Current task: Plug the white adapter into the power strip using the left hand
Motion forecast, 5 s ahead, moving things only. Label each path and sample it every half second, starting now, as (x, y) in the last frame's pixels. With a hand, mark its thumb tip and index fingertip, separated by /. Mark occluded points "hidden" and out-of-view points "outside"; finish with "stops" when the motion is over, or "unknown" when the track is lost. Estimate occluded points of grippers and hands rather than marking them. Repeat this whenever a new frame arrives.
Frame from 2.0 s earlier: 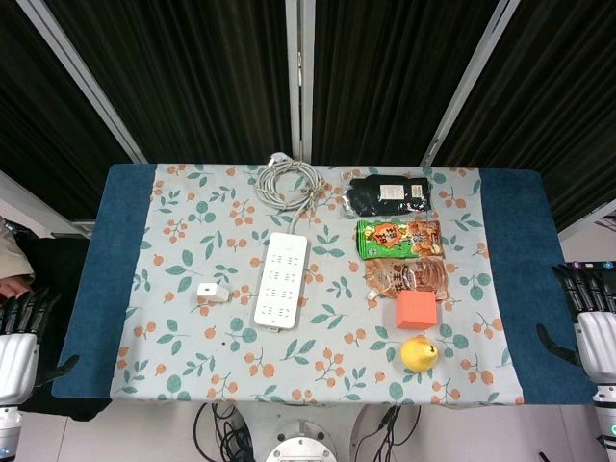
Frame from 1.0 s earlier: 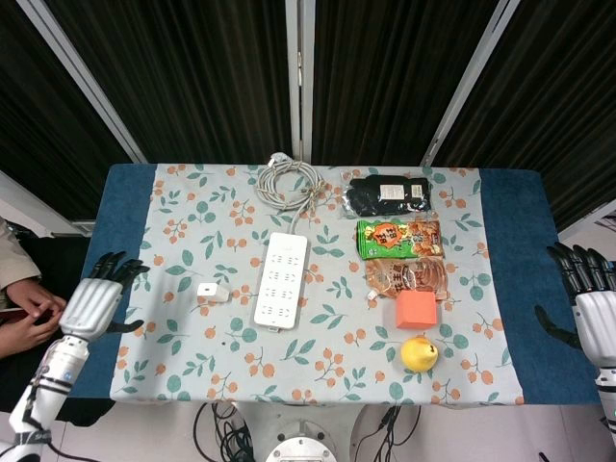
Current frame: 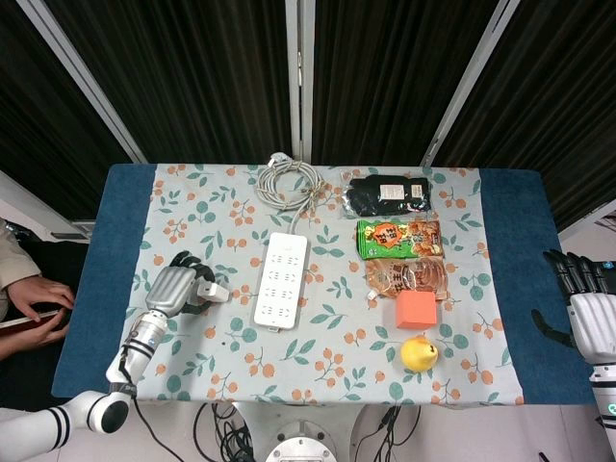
white adapter: (213, 292) (213, 291) (231, 267) (267, 245) (272, 248) (273, 250) (274, 252) (277, 253) (280, 251) stops
left robot hand: (210, 302)/(213, 282) (212, 299)/(213, 282) (231, 275)/(233, 257) (264, 254)/(272, 237) (269, 257)/(278, 239) (270, 259)/(278, 241) (270, 259)/(279, 242) (273, 259)/(281, 243) (275, 257)/(285, 242) (278, 257)/(289, 242) (282, 257)/(295, 239)
right robot hand: (533, 311)/(544, 253) (535, 312)/(547, 254) (534, 313)/(546, 255) (540, 316)/(553, 258) (538, 315)/(552, 257) (539, 315)/(553, 257) (540, 315)/(553, 258) (540, 316)/(553, 258) (541, 316)/(555, 259) (544, 318)/(559, 260) (545, 318)/(561, 260)
human hand on the left: (64, 312)/(69, 324) (63, 311)/(68, 319) (60, 305)/(69, 312) (46, 304)/(64, 304) (52, 308)/(69, 304) stops
human hand on the right: (38, 320)/(71, 307) (4, 302)/(21, 302) (28, 305)/(44, 309) (46, 308)/(59, 306) (44, 313)/(65, 306) stops

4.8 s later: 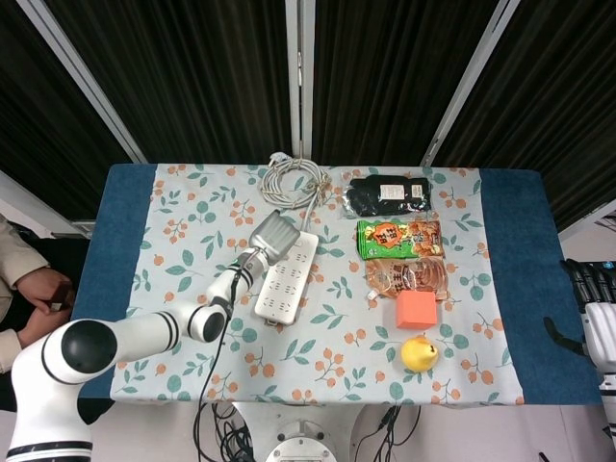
left robot hand: (279, 258)/(291, 243) (286, 256)/(300, 234) (281, 244)/(297, 218) (271, 242)/(287, 220) (269, 246)/(285, 225) (278, 253)/(293, 233) (285, 257)/(300, 239) (289, 260)/(303, 241) (288, 254)/(300, 234) (256, 240)/(260, 206) (163, 264)/(158, 210)

